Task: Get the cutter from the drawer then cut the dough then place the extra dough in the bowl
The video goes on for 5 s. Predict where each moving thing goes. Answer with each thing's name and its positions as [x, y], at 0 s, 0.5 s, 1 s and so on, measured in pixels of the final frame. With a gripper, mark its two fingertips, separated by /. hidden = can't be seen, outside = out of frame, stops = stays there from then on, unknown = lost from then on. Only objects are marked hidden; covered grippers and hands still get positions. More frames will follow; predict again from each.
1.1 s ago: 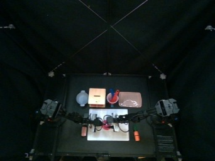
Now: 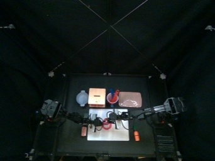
small round dough cutter: [110, 120] [116, 121] [120, 121] stops
left gripper: [103, 125]/[103, 123] [103, 125]/[103, 123] [103, 125]/[103, 123] [103, 125]/[103, 123] [103, 125]/[103, 122] [104, 126]/[104, 121] [105, 126]/[105, 120] [105, 126]/[106, 119] [105, 125]/[106, 120] [105, 124]/[106, 120] [105, 121]/[105, 119]
right gripper: [110, 118]/[110, 122] [115, 119]/[116, 122] [120, 119]/[120, 122] [119, 119]/[120, 123] [118, 119]/[118, 123] stops

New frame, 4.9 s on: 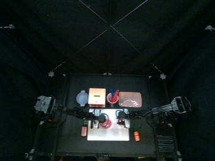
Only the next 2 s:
pink dough ring: [106, 124] [102, 113] [91, 100] [83, 97] [81, 96]
left gripper: [105, 123]/[105, 121] [101, 111]/[101, 109] [90, 98]/[90, 97] [83, 95]/[81, 93] [82, 97]/[79, 91]
right gripper: [117, 118]/[117, 123] [117, 118]/[117, 123] [116, 117]/[116, 123] [114, 115]/[114, 121] [112, 114]/[112, 119]

